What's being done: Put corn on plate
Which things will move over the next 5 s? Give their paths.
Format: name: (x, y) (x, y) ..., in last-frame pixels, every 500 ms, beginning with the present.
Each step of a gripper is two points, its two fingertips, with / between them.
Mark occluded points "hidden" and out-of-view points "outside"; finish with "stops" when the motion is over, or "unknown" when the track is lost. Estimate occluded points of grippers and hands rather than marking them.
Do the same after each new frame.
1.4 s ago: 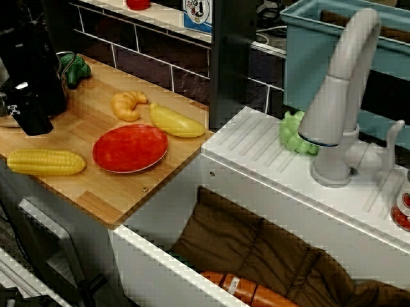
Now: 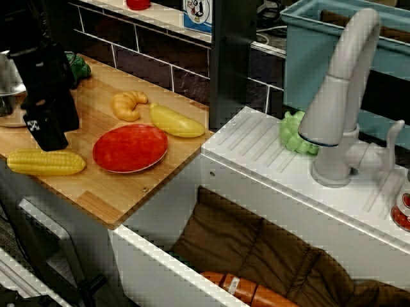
yellow corn cob: (46, 162) (46, 162) (46, 162) (46, 162) (47, 160) (52, 152) (60, 128) (73, 106) (104, 154) (130, 142) (135, 114)
black robot gripper: (56, 148)/(69, 129) (40, 142)/(56, 122) (28, 162)/(45, 140) (32, 170)/(46, 145) (31, 181)/(40, 151) (32, 171)/(40, 143) (38, 146)/(45, 119) (48, 125)/(55, 97) (80, 174)/(86, 145) (109, 159)/(112, 132) (114, 130)/(118, 104)

